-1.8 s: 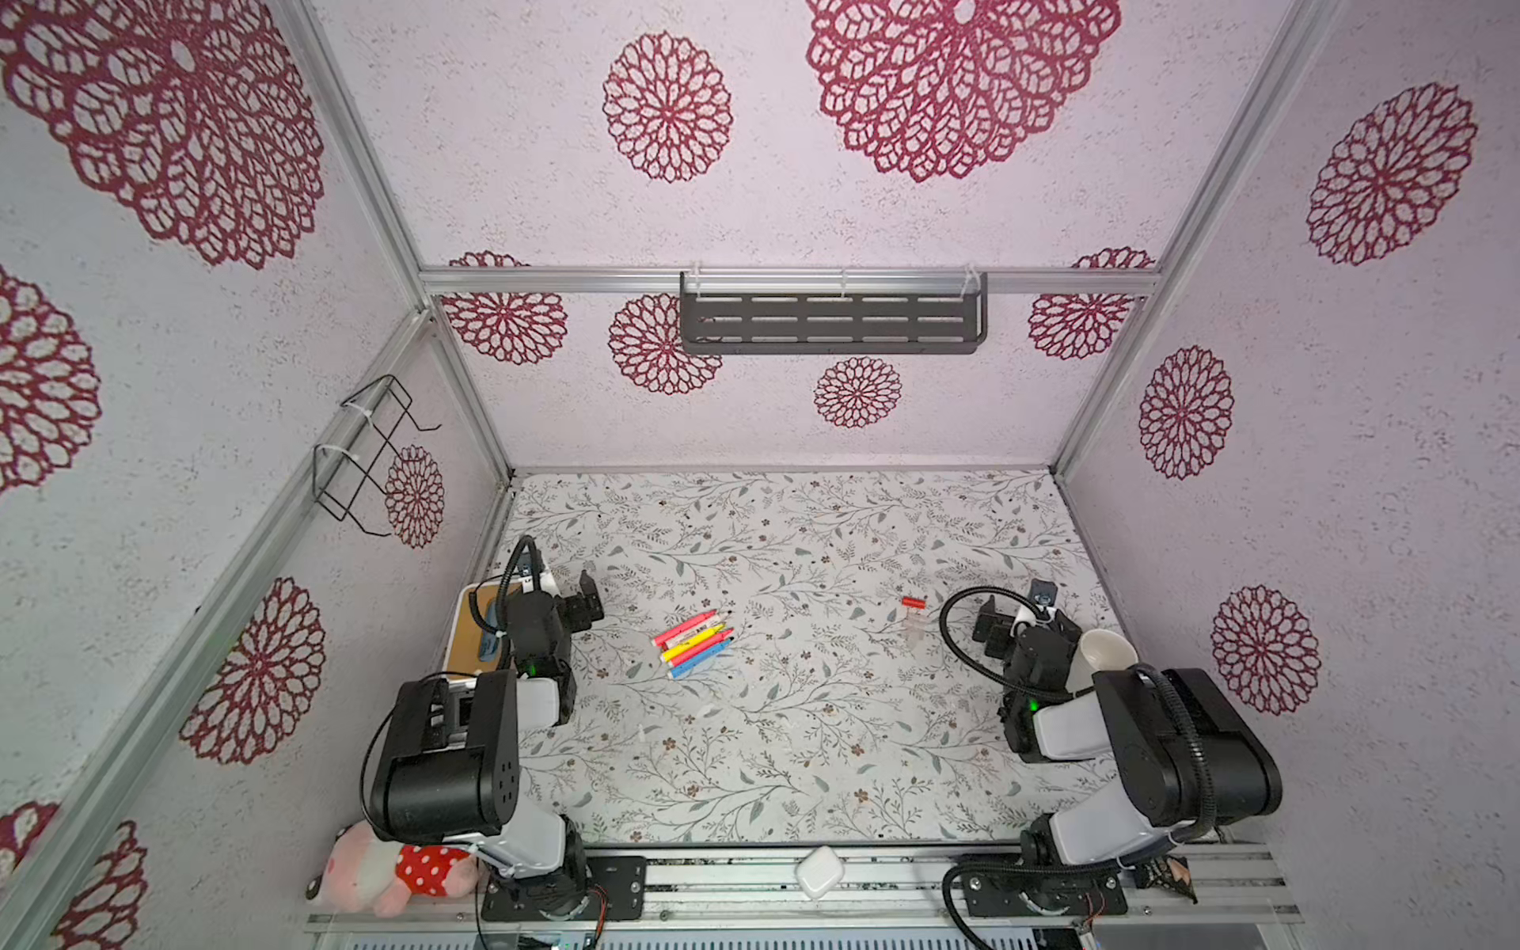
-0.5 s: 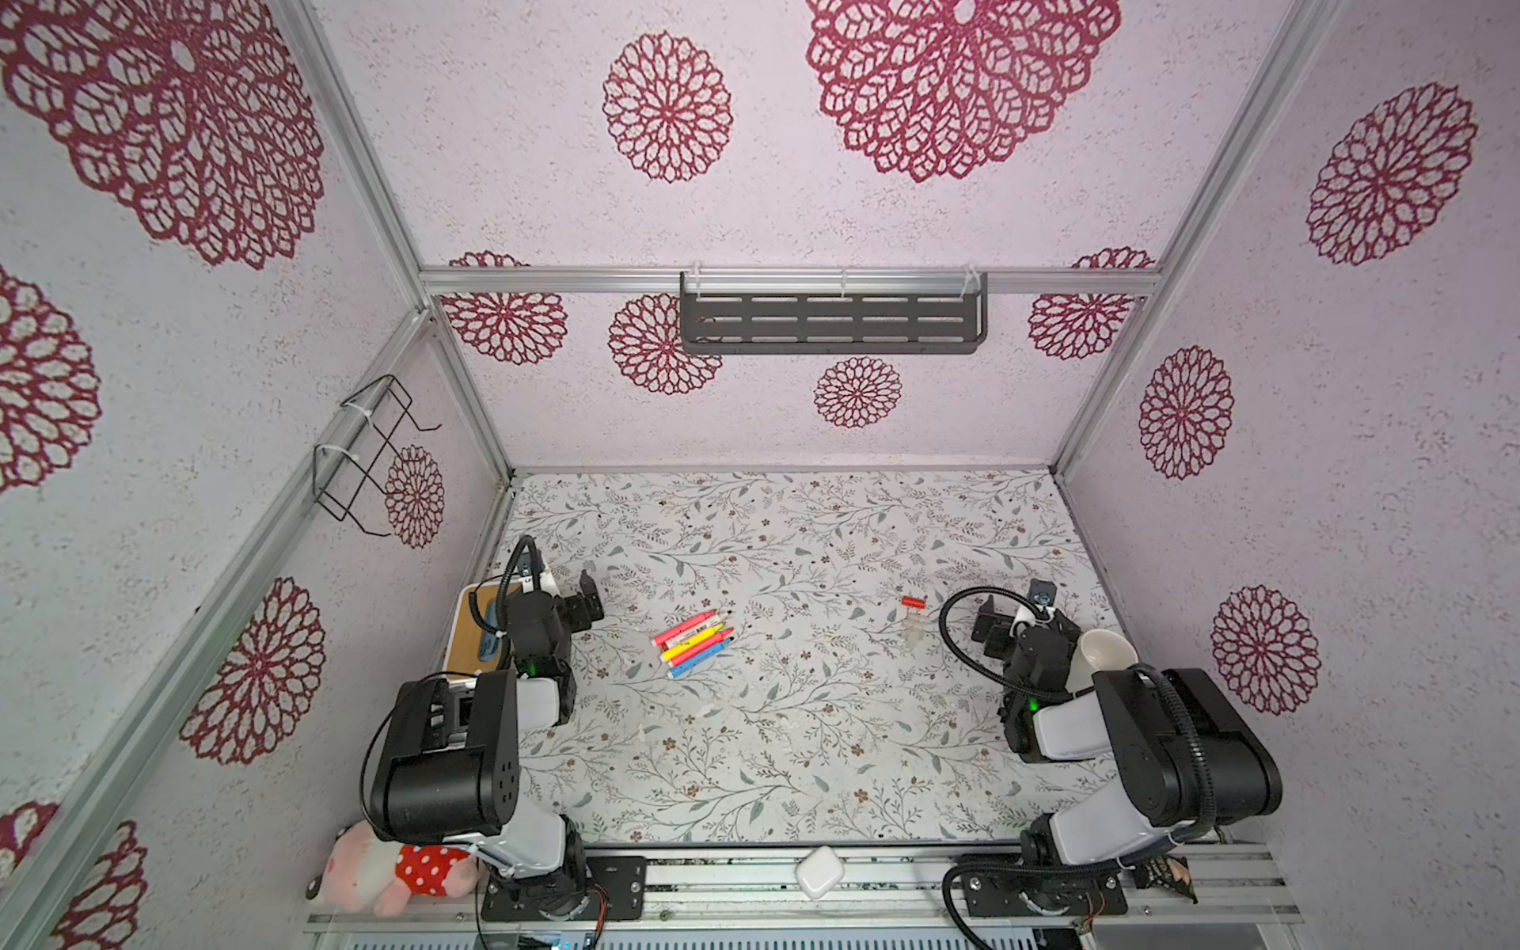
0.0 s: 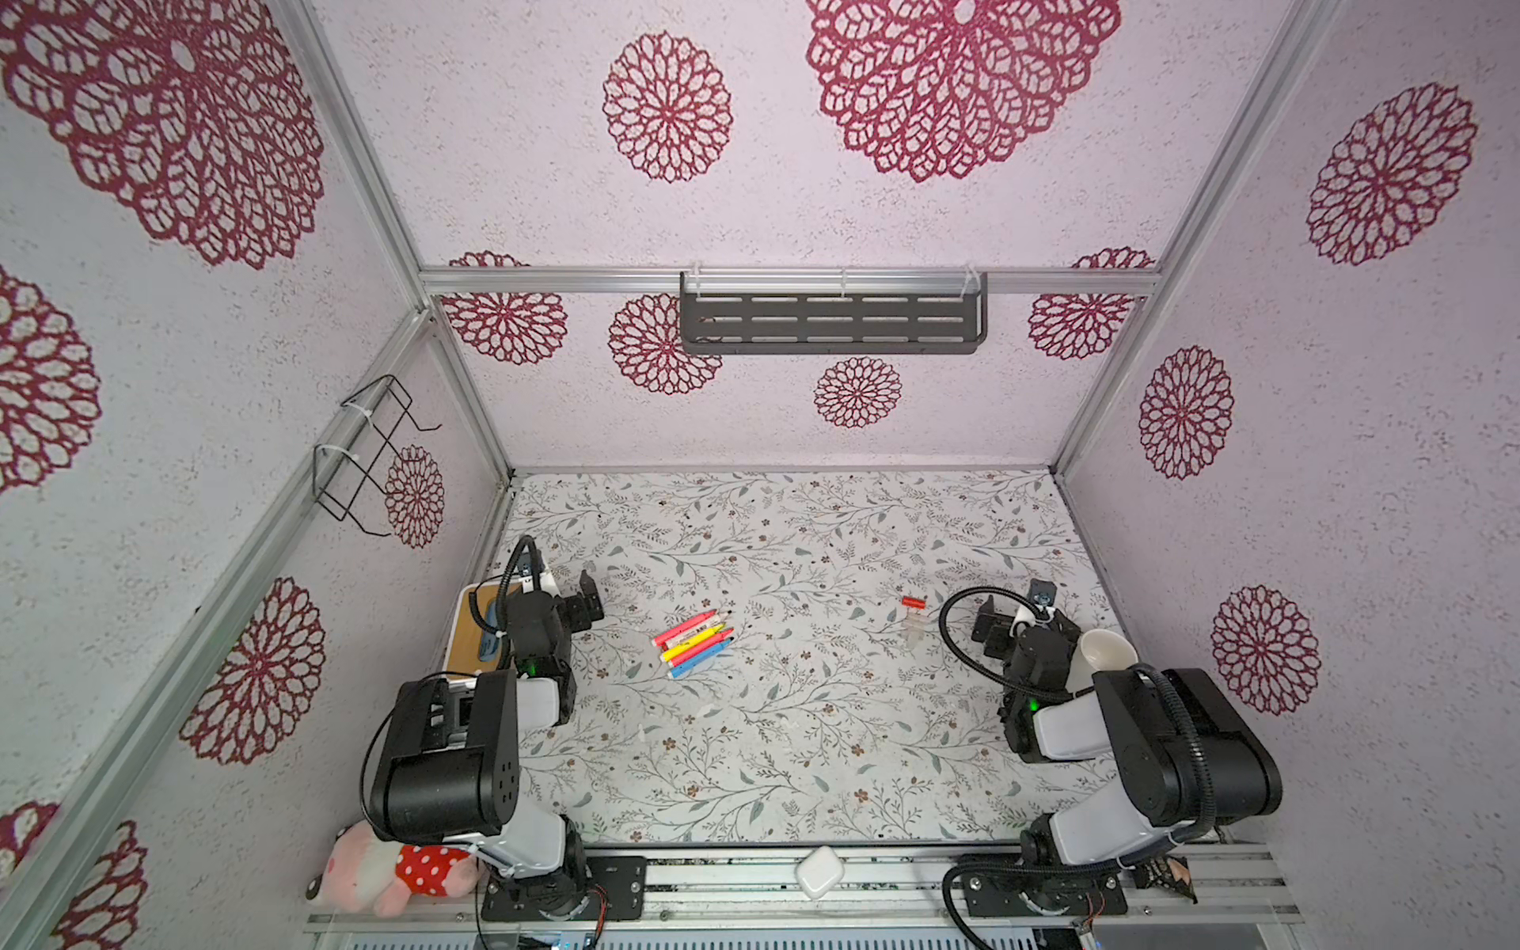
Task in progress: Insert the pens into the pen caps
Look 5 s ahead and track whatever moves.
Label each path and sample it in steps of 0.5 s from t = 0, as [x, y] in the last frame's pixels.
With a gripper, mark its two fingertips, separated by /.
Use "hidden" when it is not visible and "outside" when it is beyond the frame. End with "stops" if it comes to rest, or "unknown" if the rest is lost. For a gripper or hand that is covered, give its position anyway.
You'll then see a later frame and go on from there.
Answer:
pink-red pen: [686, 627] [686, 627] [686, 627] [686, 627] [686, 627] [686, 627] hidden hidden hidden [674, 610] [667, 601]
robot's left gripper: [526, 589]/[584, 575] [524, 589]/[582, 575] [513, 531]/[576, 506] [632, 591]/[689, 583] [674, 640]/[720, 638] [685, 646]/[717, 646] [691, 649]/[717, 650] [693, 648]/[717, 649] [697, 654]/[715, 655] [718, 670]/[734, 674] [722, 671]/[731, 674]
robot's right gripper: [992, 599]/[1054, 613] [992, 600]/[1055, 614] [1016, 518]/[1081, 538] [938, 571]/[987, 579] [916, 588]/[967, 597] [920, 604]/[974, 618] [908, 604]/[957, 615] [905, 608]/[948, 616] stops

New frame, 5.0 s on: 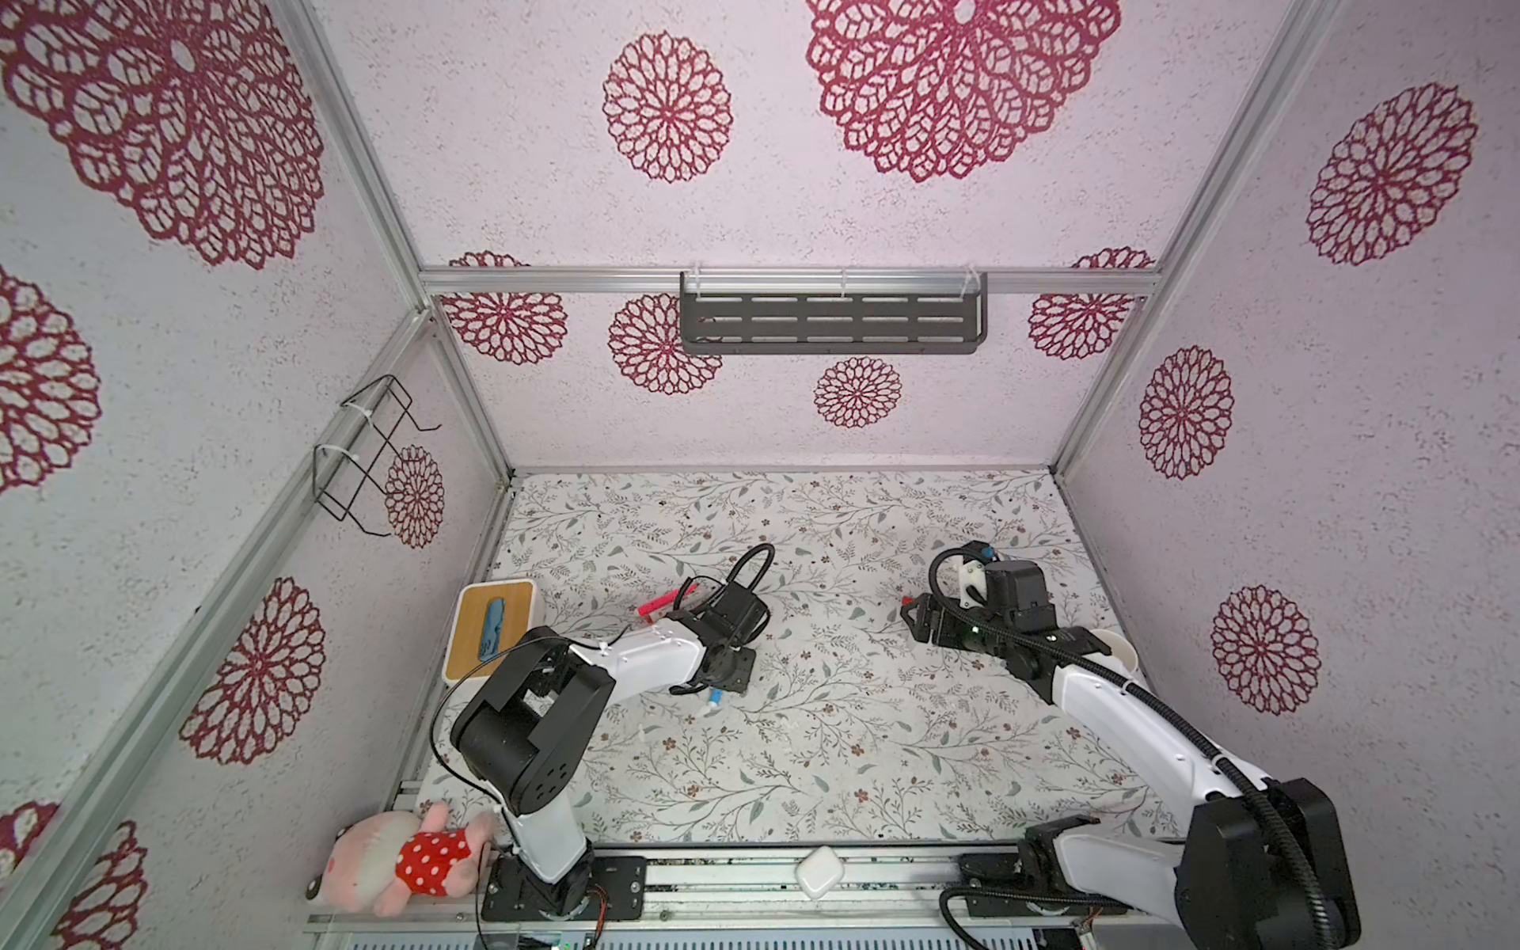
blue pen: [722, 674] [732, 682] [758, 675] [784, 668] [805, 660] [807, 650] [806, 638] [802, 631] stops
robot's left gripper: [722, 671]/[731, 674] [734, 675]/[743, 677] [766, 653]/[774, 655] [802, 645]/[809, 647] [810, 649]/[818, 652] [805, 645]/[828, 653] [810, 647]/[826, 653] [809, 648]/[817, 651] [796, 657]/[805, 659] stops
robot's right gripper: [902, 611]/[944, 619] [903, 609]/[944, 617] [861, 627]/[885, 629] [821, 628]/[834, 628] [804, 627]/[813, 628] [804, 624]/[807, 624] [801, 606]/[804, 606] [802, 606]/[806, 606] [864, 572]/[892, 576] [904, 627]/[934, 630] [905, 639]/[929, 641]

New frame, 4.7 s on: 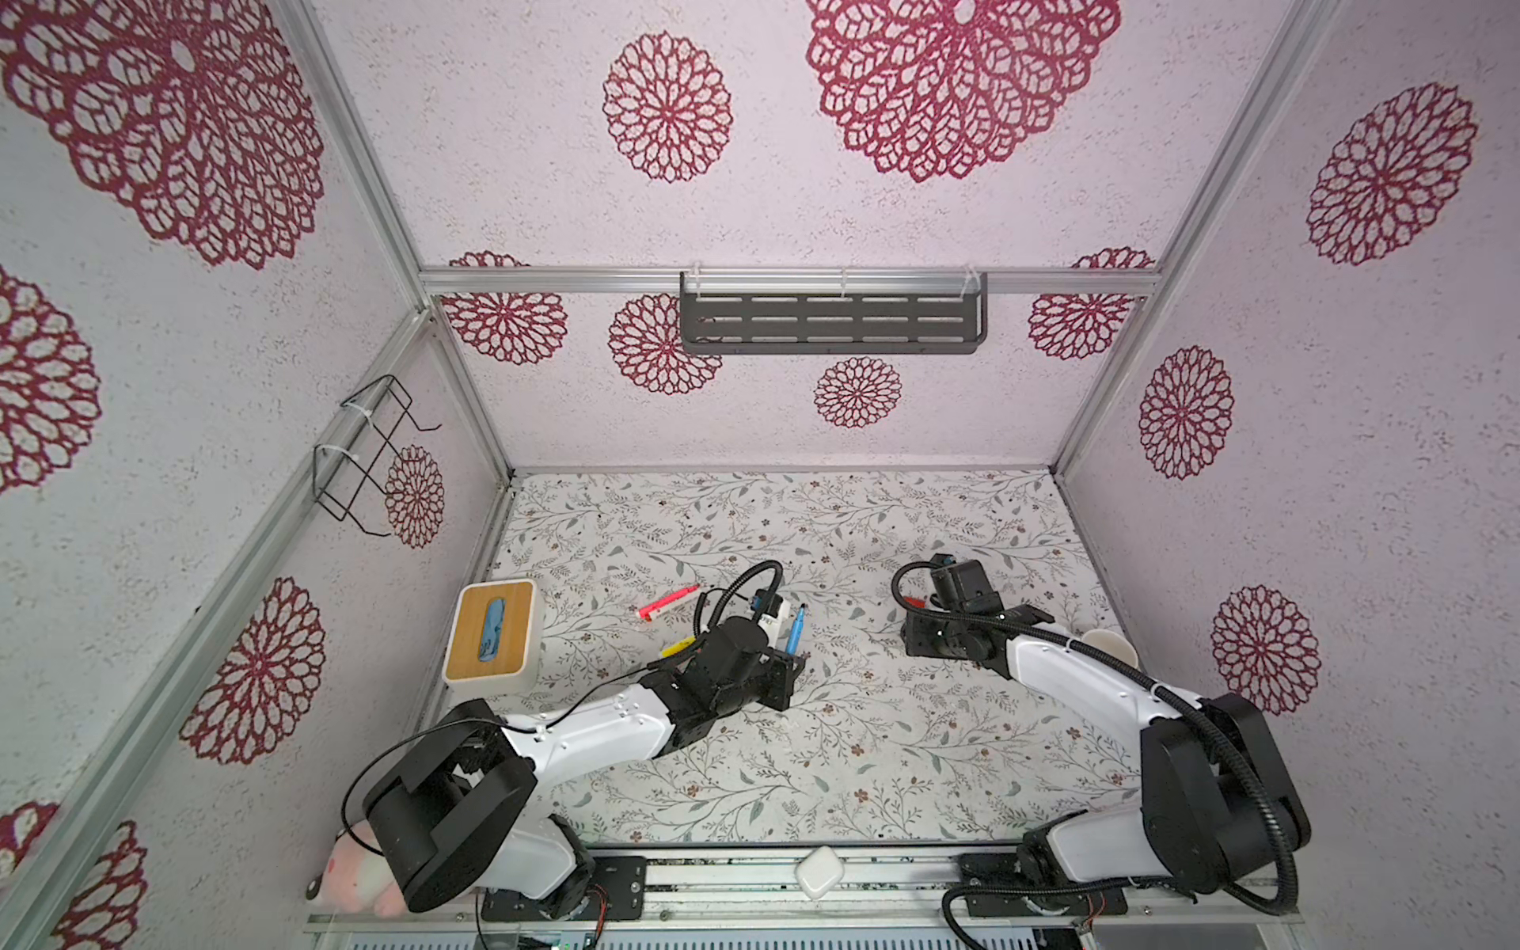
robot's right gripper: [904, 633]/[931, 636] [905, 639]/[928, 641] [904, 631]/[923, 632] [904, 634]/[917, 634] [897, 626]/[903, 626] [836, 590]/[839, 588] [827, 602]/[828, 599] [817, 612]/[819, 609] [816, 609]/[817, 606] [810, 616]/[812, 613] [801, 631]/[808, 618]

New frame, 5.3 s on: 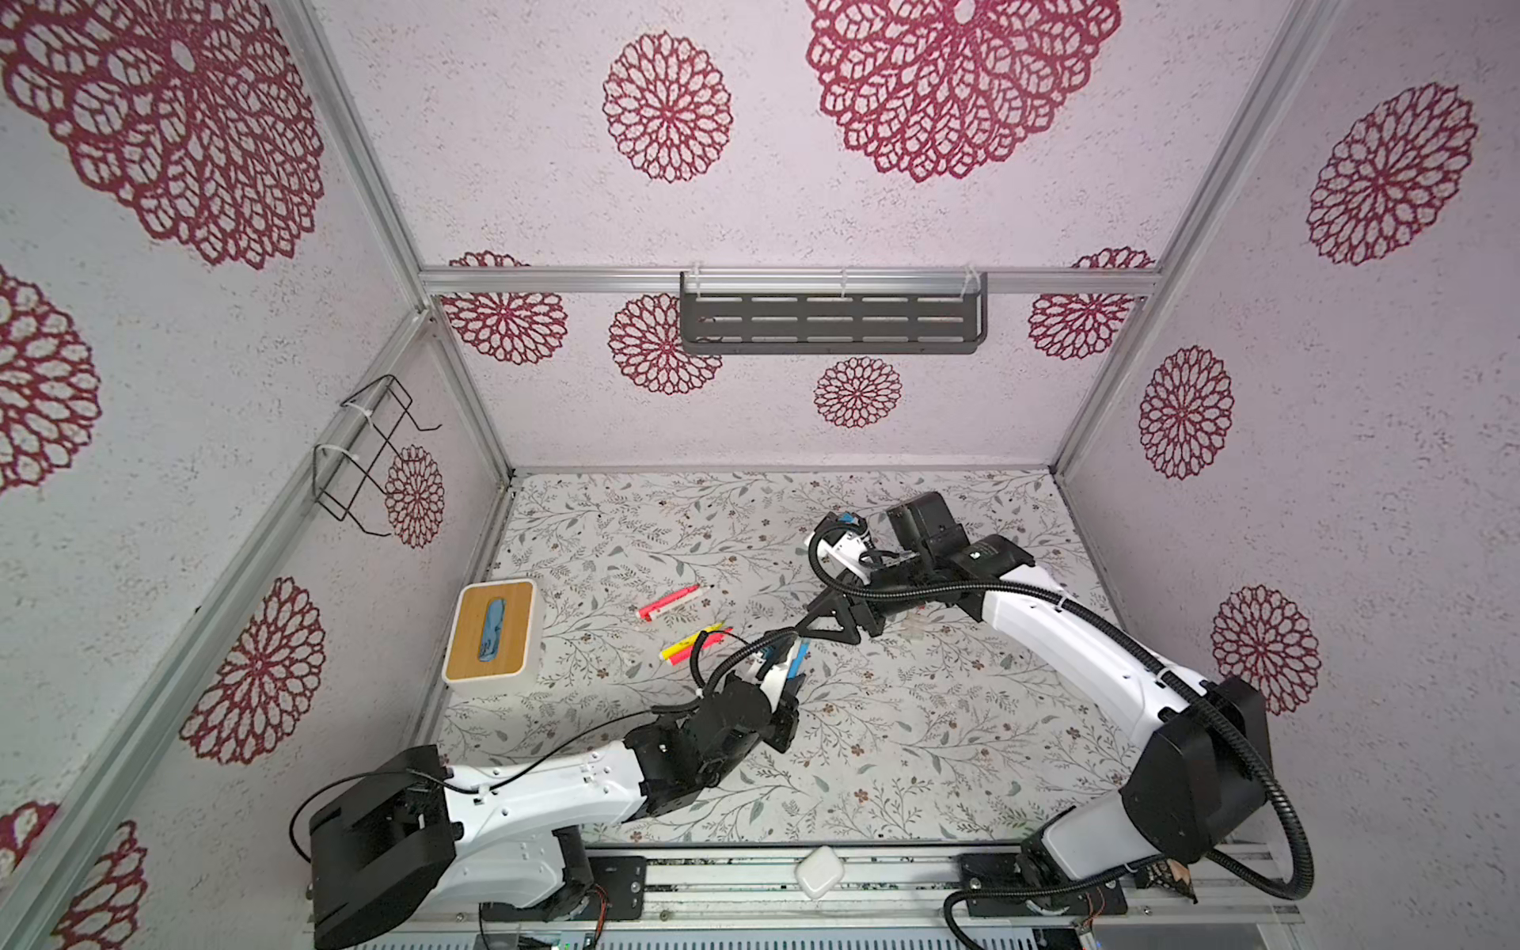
blue pen: [796, 665] [808, 655] [820, 648] [826, 645] [826, 642] [821, 645] [807, 653] [796, 657] [791, 657] [789, 658] [785, 631]
robot's left gripper: [793, 673]/[803, 679] [807, 670]/[816, 676] [830, 667]/[837, 672] [838, 661]/[845, 666] [838, 653]/[845, 657] [831, 656]/[838, 660] [817, 666]/[822, 670] [807, 669]/[812, 672] [802, 670]/[806, 672] [797, 674]/[801, 677] [802, 648]/[806, 652]
robot's right gripper: [799, 629]/[809, 611] [840, 564]/[862, 550] [821, 576]/[837, 565] [818, 587]/[831, 577] [817, 595]/[821, 591] [812, 601]/[816, 598] [799, 615]/[803, 613] [791, 619]/[795, 616] [789, 619]/[793, 618] [785, 624]/[790, 623] [789, 615]/[804, 610]

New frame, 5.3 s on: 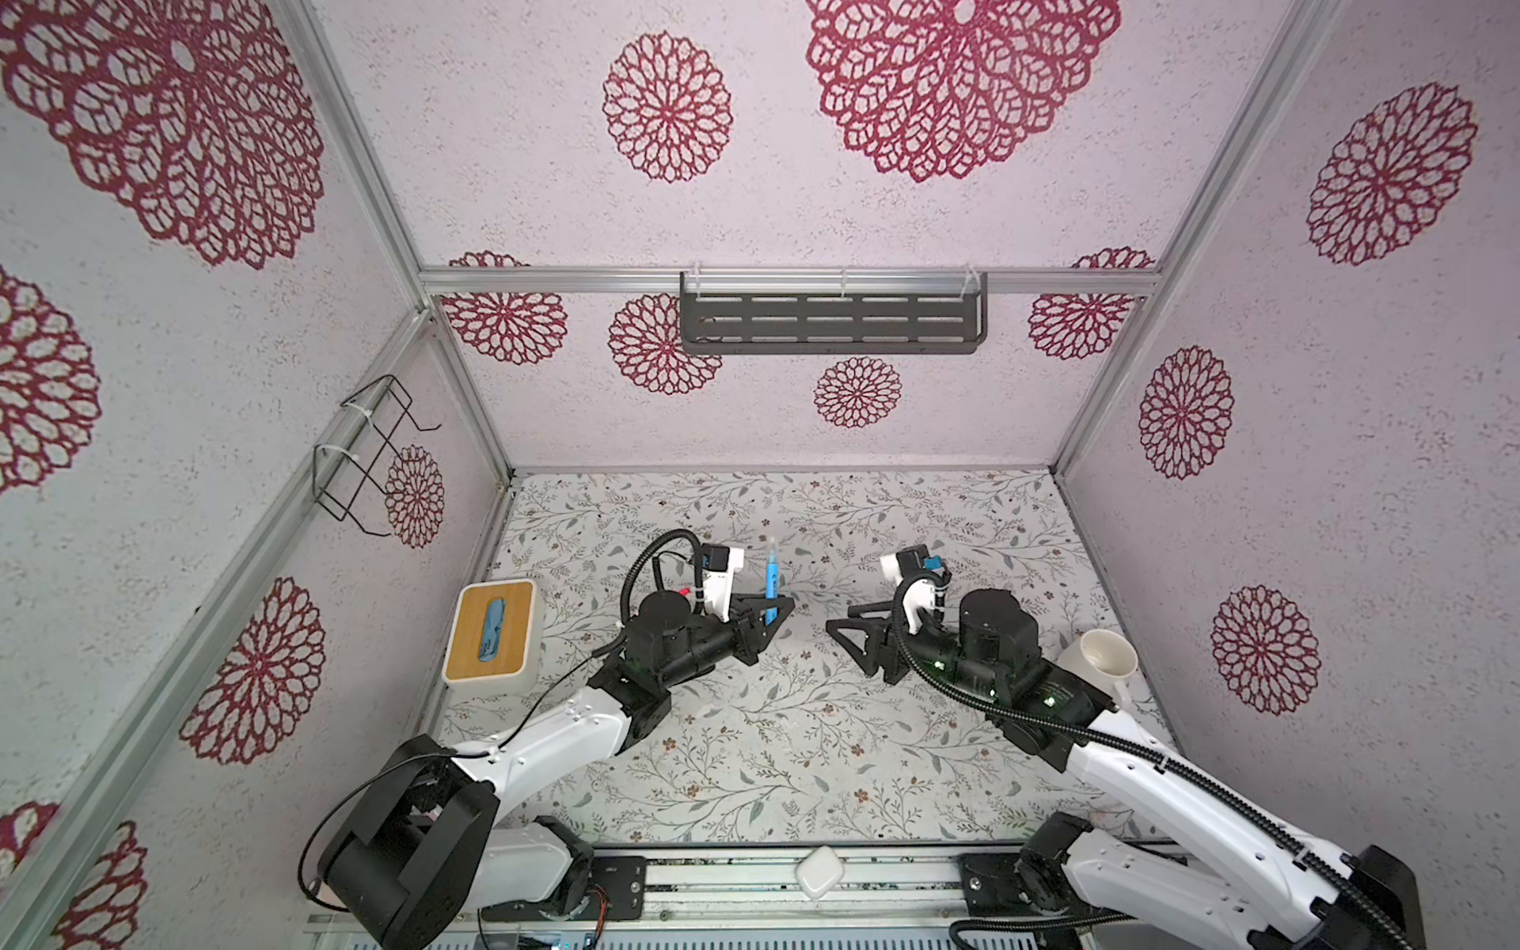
blue pen: [772, 587] [793, 603] [796, 603] [796, 603] [827, 578] [874, 541] [889, 538] stops
robot's left gripper: [787, 602]/[793, 604] [806, 618]/[813, 621] [809, 620]/[816, 624] [809, 620]/[817, 624] [774, 628]/[804, 635] [755, 644]/[785, 647] [743, 641]/[774, 644] [738, 639]/[770, 642] [726, 640]/[758, 643] [681, 641]/[717, 637] [682, 636]/[713, 631]
robot's right gripper: [825, 627]/[845, 614] [799, 610]/[817, 597] [787, 610]/[802, 600] [786, 606]/[792, 603] [833, 568]/[840, 567] [875, 522]/[883, 523] [898, 531]/[906, 531] [888, 530]/[911, 531] [888, 540]/[913, 541] [868, 513]/[899, 511] [863, 577]/[892, 572]

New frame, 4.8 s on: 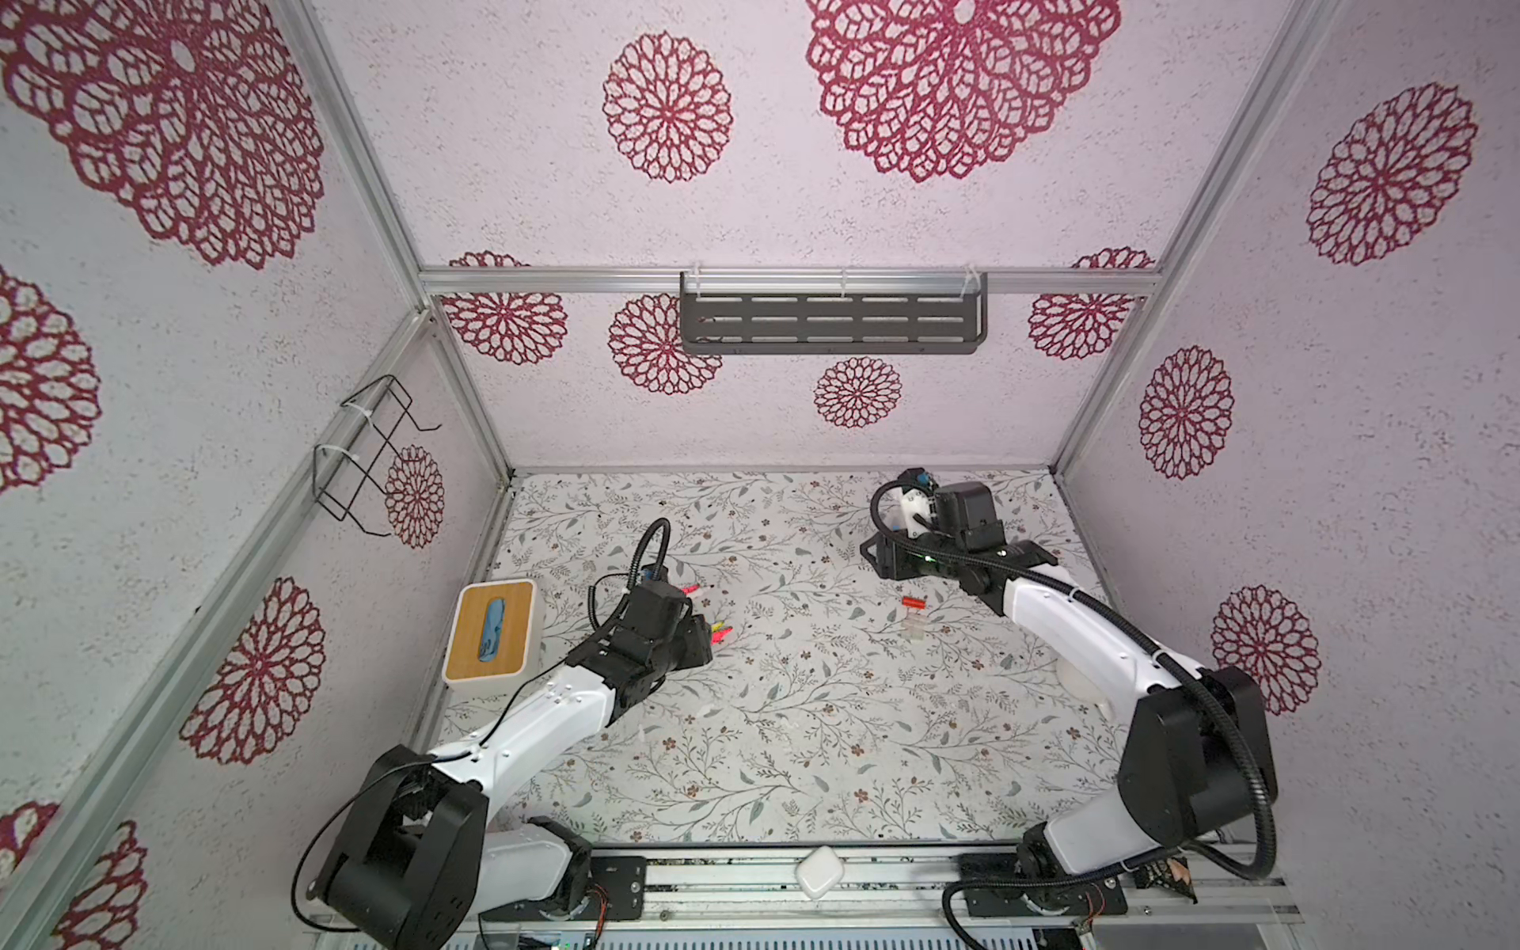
pink pen: [698, 646] [698, 646] [698, 646] [701, 648] [707, 651] [714, 657] [721, 662] [737, 662] [761, 657] [788, 652] [804, 651]
robot's left gripper: [678, 638]/[710, 632] [684, 634]/[714, 630] [684, 643]/[712, 640] [685, 644]/[713, 642] [687, 645]/[713, 644] [706, 655]/[730, 656] [721, 667]/[745, 669] [719, 678]/[735, 679] [737, 683]/[746, 684] [782, 669]/[791, 671] [800, 668]/[809, 670]
robot's right gripper: [863, 549]/[894, 544] [868, 614]/[895, 610] [864, 613]/[889, 610] [862, 624]/[887, 621] [862, 625]/[886, 623] [863, 621]/[887, 618] [865, 625]/[889, 622] [867, 622]/[891, 618] [866, 626]/[890, 624] [817, 644]/[832, 644] [806, 634]/[817, 635]

